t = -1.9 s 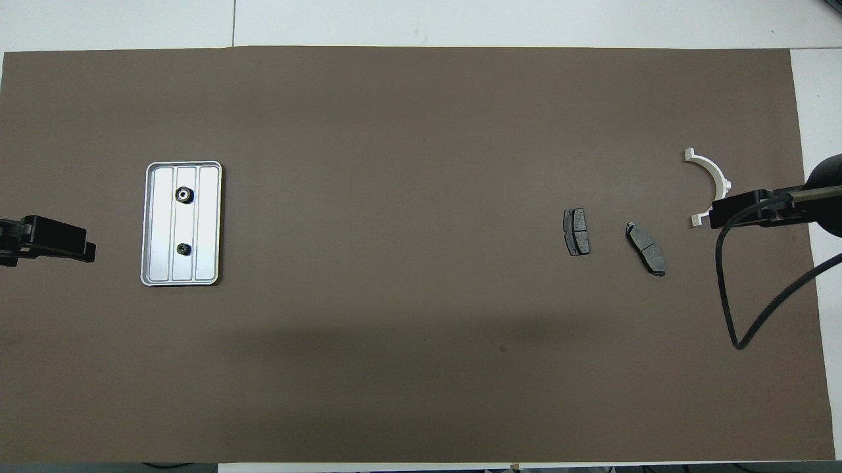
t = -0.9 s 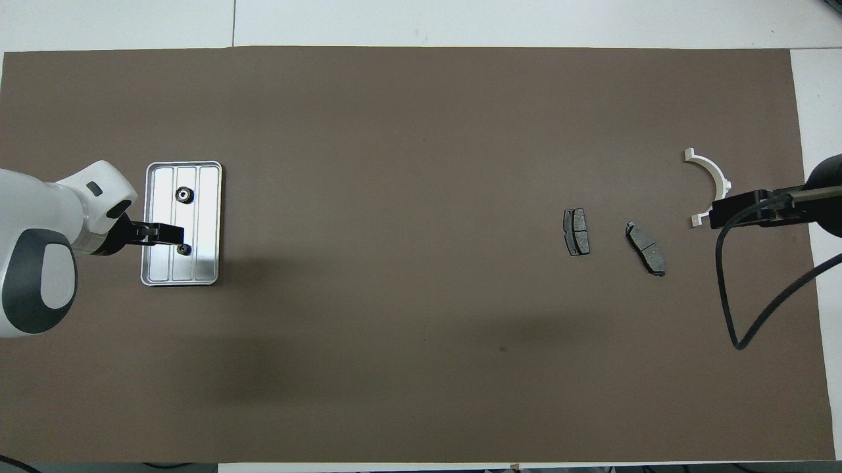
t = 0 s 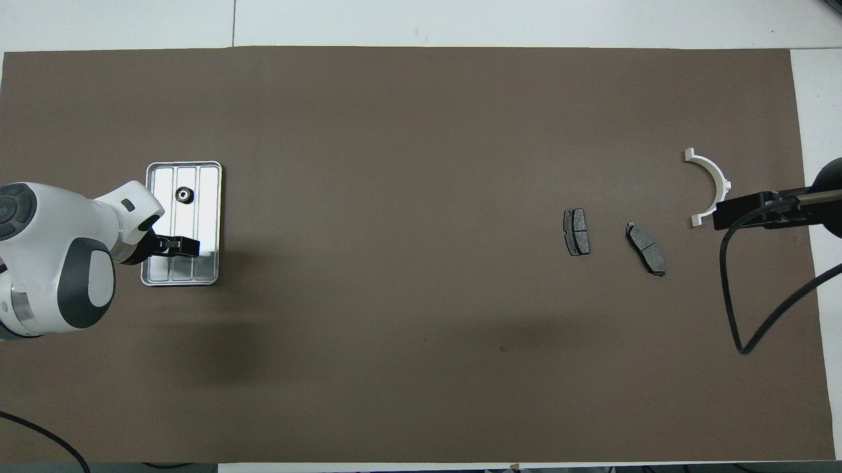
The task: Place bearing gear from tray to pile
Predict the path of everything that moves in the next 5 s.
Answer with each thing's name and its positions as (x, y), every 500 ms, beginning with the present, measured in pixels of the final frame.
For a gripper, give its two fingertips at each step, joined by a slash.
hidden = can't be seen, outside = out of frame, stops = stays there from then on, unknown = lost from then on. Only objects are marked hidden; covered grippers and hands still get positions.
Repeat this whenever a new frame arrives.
small black bearing gear: (184, 248) (184, 248) (184, 248) (179, 241) (256, 213) (317, 192) hidden hidden hidden (378, 230) (378, 230)
robot's left gripper: (190, 250)/(147, 249) (194, 248)/(152, 248) (194, 246)/(164, 245) (183, 244)/(171, 244) (164, 191)/(150, 193) (371, 219)/(358, 222) (388, 226)/(376, 229) (382, 225)/(371, 228) (382, 224)/(370, 227) (323, 193)/(275, 199) (189, 182)/(141, 181)
robot's right gripper: (798, 215)/(720, 220) (800, 222)/(721, 227) (727, 228)/(661, 227) (649, 212)/(596, 212) (638, 208)/(586, 209) (638, 208)/(587, 208) (639, 208)/(588, 208) (640, 208)/(588, 208) (640, 208)/(588, 208) (640, 208)/(588, 208) (558, 230)/(506, 225)

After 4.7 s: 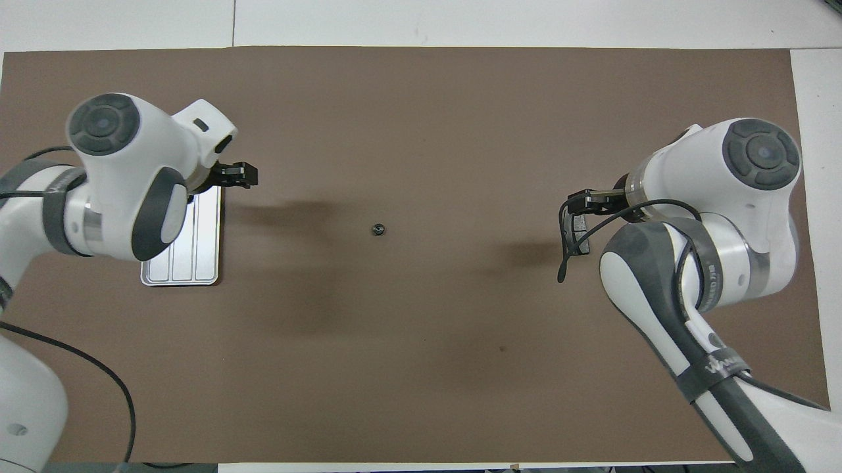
larger bearing gear with silver centre: hidden (184, 194) (184, 194) (184, 194) (184, 194) (184, 194) (187, 193) (156, 172) (171, 167) hidden hidden
robot's left gripper: (243, 181)/(193, 184) (184, 190)/(137, 189) (188, 196)/(144, 194) (199, 194)/(157, 193) (200, 195)/(159, 193) (200, 196)/(165, 195) (191, 193)/(174, 192) (159, 171)/(140, 172) (148, 172)/(129, 172) (300, 181)/(280, 185) (395, 232)/(376, 235)
robot's right gripper: (629, 210)/(577, 209) (507, 250)/(455, 241) (423, 266)/(376, 250) (408, 252)/(366, 235) (409, 244)/(368, 226) (402, 236)/(362, 218) (397, 233)/(368, 220) (388, 228)/(378, 223) (426, 215)/(415, 212) (617, 136)/(603, 137) (660, 139)/(648, 141)

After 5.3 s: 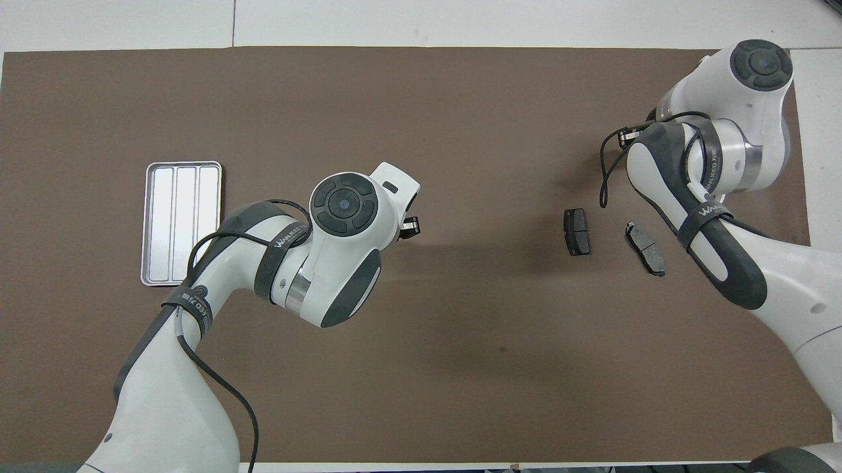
robot's left gripper: (390, 235)/(373, 238) (410, 243)/(393, 246) (414, 244)/(397, 247) (410, 245)/(394, 248) (411, 232)/(372, 240) (233, 152)/(171, 163) (21, 159)/outside (37, 209)/outside (29, 217)/outside (51, 215)/outside (43, 213)/outside
robot's right gripper: (640, 146)/(629, 148) (633, 148)/(621, 150) (660, 142)/(614, 150) (661, 143)/(605, 156) (629, 164)/(567, 172) (580, 188)/(518, 185) (483, 231)/(429, 214) (430, 251)/(385, 234) (421, 246)/(379, 229) (421, 248)/(380, 232) (422, 255)/(381, 240)

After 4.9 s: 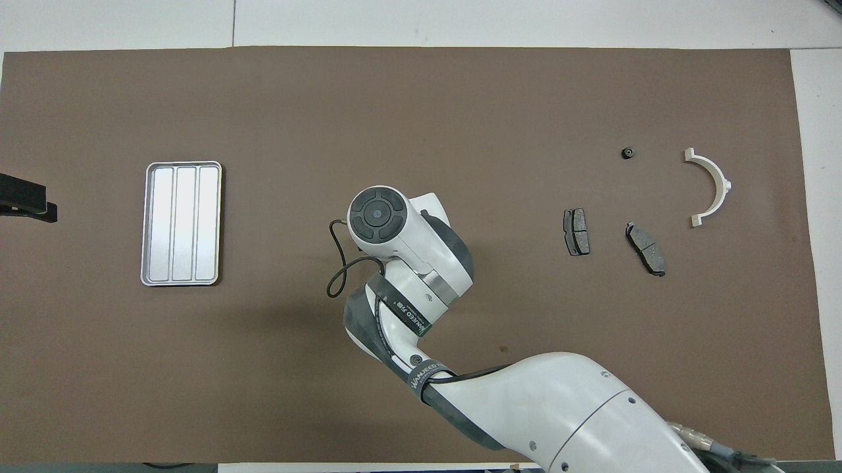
robot's left gripper: (43, 213)/outside (42, 211)/outside (48, 210)/outside (47, 211)/outside (54, 204)/outside stops
robot's right gripper: (422, 254)/(381, 239) (415, 252)/(385, 242) (405, 249)/(389, 243) (423, 240)/(406, 235) (546, 157)/(526, 156) (597, 144)/(580, 146) (589, 151)/(572, 153) (593, 151)/(568, 153) (610, 142)/(565, 146) (622, 143)/(576, 146) (656, 146)/(605, 149)

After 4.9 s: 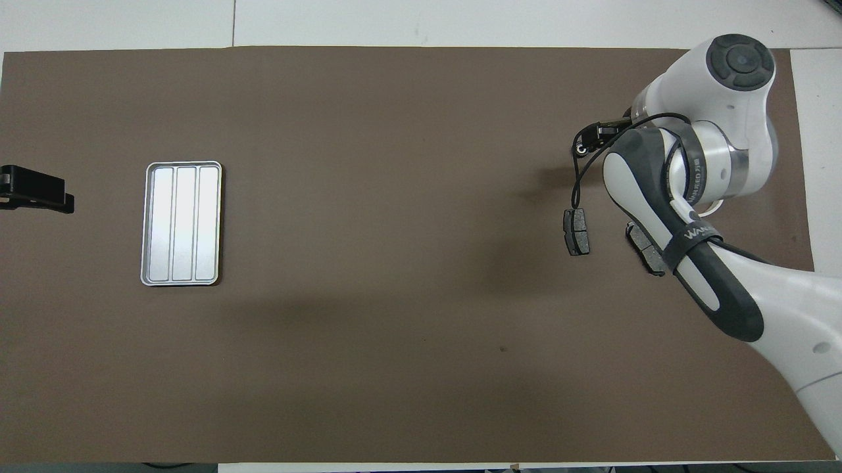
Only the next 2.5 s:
robot's right gripper: (641, 143)/(592, 146) (708, 175)/(645, 176) (779, 248)/(699, 250) (776, 254)/(698, 255) (782, 236)/(703, 237) (786, 227)/(706, 228)

